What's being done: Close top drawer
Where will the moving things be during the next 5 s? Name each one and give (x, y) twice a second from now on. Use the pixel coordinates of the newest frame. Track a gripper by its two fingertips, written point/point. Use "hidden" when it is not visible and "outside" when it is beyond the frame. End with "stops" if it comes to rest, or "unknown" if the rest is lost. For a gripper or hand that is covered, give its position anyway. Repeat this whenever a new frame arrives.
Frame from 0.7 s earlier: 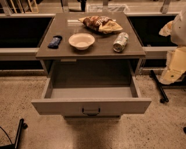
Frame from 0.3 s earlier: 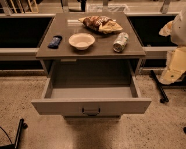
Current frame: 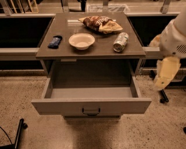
gray drawer with black handle: (91, 88) (91, 88) (91, 88) (91, 88) (91, 88) (91, 88) (91, 88) (91, 85) (91, 83) (91, 80) (91, 74)
robot gripper with yellow fingers: (150, 45)/(155, 88) (143, 72)/(149, 113) (134, 94)/(141, 122) (129, 110)/(133, 121) (125, 114)/(127, 118) (117, 114)/(118, 117) (111, 111)/(112, 114) (108, 108)/(109, 111) (106, 106)/(107, 109) (105, 100)/(105, 110) (105, 86)/(103, 116)

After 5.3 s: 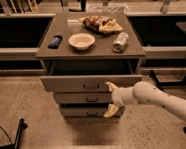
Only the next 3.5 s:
gray drawer with black handle: (91, 72) (91, 72) (91, 72) (91, 72) (91, 72) (91, 69) (91, 68) (91, 68)
robot gripper with yellow fingers: (106, 83)/(104, 116) (105, 84)/(105, 113) (104, 89)/(105, 103) (104, 92)/(105, 94) (105, 89)/(106, 92) (108, 82)/(105, 101) (109, 80)/(107, 108) (108, 81)/(108, 113)

